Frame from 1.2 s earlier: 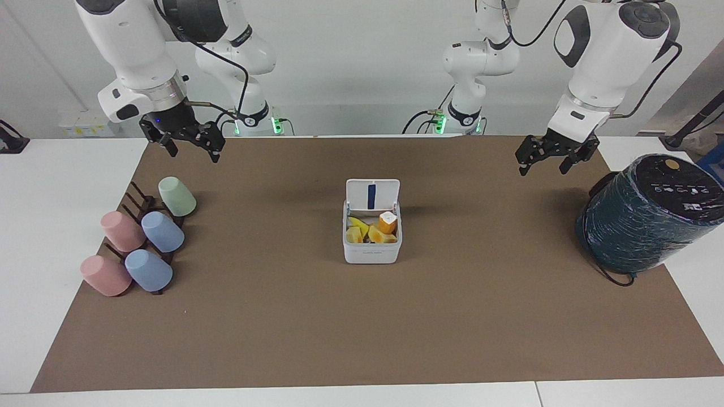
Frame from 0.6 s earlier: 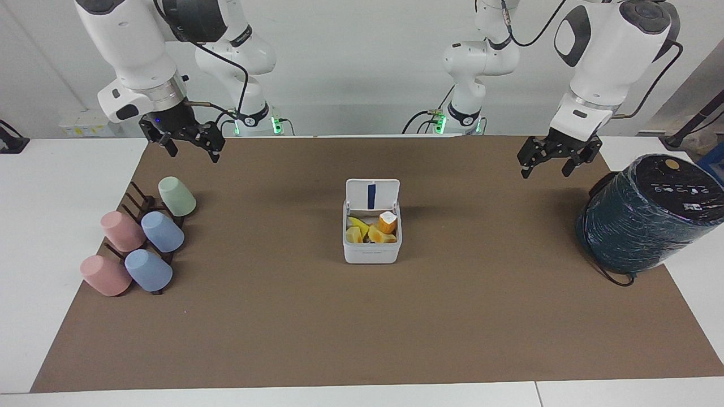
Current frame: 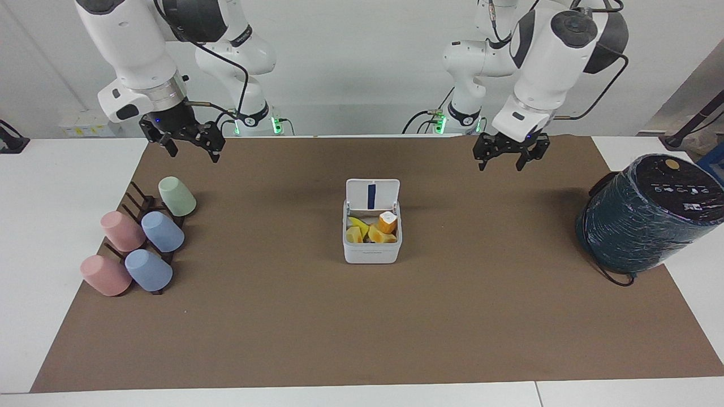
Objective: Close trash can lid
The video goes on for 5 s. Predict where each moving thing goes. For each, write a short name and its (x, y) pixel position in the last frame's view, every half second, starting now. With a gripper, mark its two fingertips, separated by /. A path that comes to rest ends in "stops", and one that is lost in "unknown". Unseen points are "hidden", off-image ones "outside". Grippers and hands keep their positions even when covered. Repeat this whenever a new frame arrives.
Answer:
white trash can lid: (372, 194) (372, 194) (372, 194) (372, 194) (372, 194) (372, 200) (372, 212) (372, 220) stops
right gripper: (482, 171)/(519, 171) (457, 163)/(472, 163) (429, 157)/(433, 157) (385, 161)/(387, 161) (376, 175)/(378, 175) (377, 196)/(379, 196) (379, 215)/(381, 215) (377, 228)/(380, 228) (377, 232)/(379, 232) (379, 228)/(385, 228) (418, 215)/(427, 215)

